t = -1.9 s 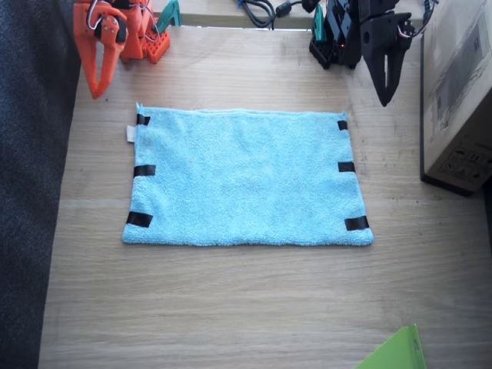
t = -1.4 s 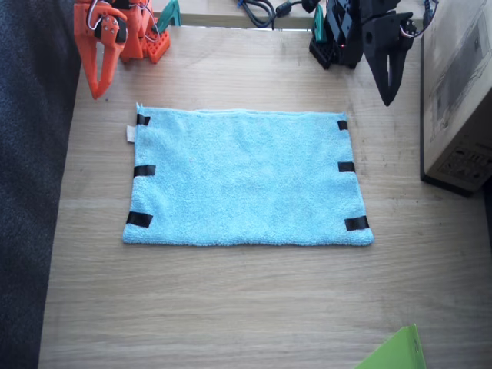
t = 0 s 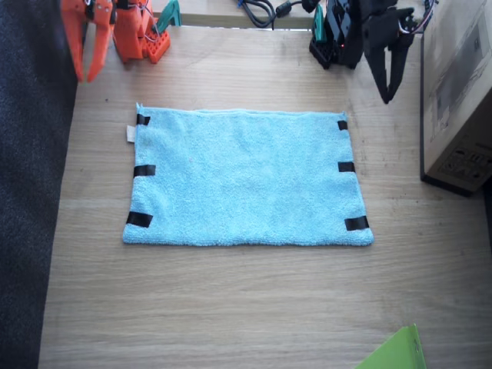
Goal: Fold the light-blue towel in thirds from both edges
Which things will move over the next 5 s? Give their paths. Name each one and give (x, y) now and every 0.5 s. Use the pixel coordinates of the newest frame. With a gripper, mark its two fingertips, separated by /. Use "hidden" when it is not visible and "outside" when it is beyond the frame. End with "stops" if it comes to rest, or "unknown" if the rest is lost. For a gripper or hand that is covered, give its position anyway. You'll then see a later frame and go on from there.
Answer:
left gripper: (81, 81)/(89, 81) (98, 103)/(108, 101) (114, 126)/(128, 122) (125, 139)/(148, 131) (124, 138)/(159, 125) (123, 136)/(154, 125) (124, 140)/(155, 128) (123, 149)/(156, 138) (119, 151)/(153, 141) (118, 150)/(149, 140) (121, 151)/(149, 141)
right gripper: (386, 104)/(389, 101) (371, 118)/(380, 118) (356, 132)/(372, 134) (348, 140)/(369, 143) (347, 139)/(371, 142) (343, 137)/(367, 140) (340, 133)/(363, 138) stops

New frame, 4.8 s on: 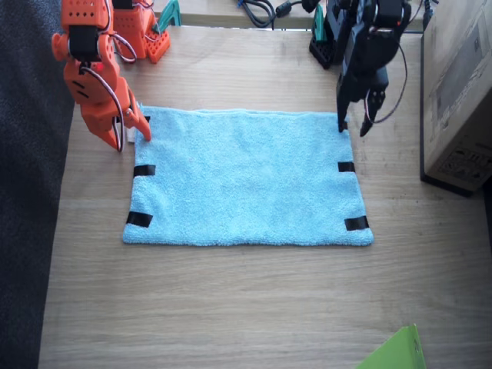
left gripper: (121, 151)/(149, 141) (121, 151)/(148, 141) (123, 150)/(148, 141) (125, 149)/(148, 140) (126, 147)/(146, 138) (127, 141)/(136, 135) (136, 132)/(141, 127) (152, 128)/(156, 123) (169, 125)/(173, 121) (188, 127)/(191, 122) (209, 128)/(212, 122)
right gripper: (341, 132)/(361, 137) (339, 135)/(359, 139) (338, 135)/(353, 138) (339, 139)/(351, 141) (340, 143)/(348, 144) (335, 139)/(342, 139) (334, 134)/(341, 134) (327, 130)/(334, 130) (319, 125)/(326, 127) (309, 123)/(316, 124) (293, 121)/(299, 123)

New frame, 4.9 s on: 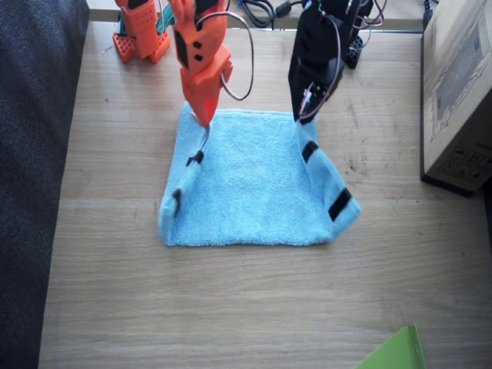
left gripper: (205, 128)/(208, 122) (223, 128)/(225, 122) (228, 125)/(230, 119) (230, 127)/(236, 116) (215, 123)/(228, 107) (187, 115)/(204, 99) (172, 115)/(183, 104) (134, 110)/(139, 107) (90, 96)/(94, 95) (84, 94)/(87, 93) (80, 92)/(83, 91)
right gripper: (296, 121)/(302, 124) (282, 118)/(288, 122) (269, 111)/(274, 115) (265, 109)/(270, 115) (261, 112)/(266, 118) (254, 118)/(264, 131) (271, 105)/(284, 121) (321, 98)/(329, 103) (374, 107)/(378, 107) (391, 105)/(397, 103) (392, 105)/(395, 104)

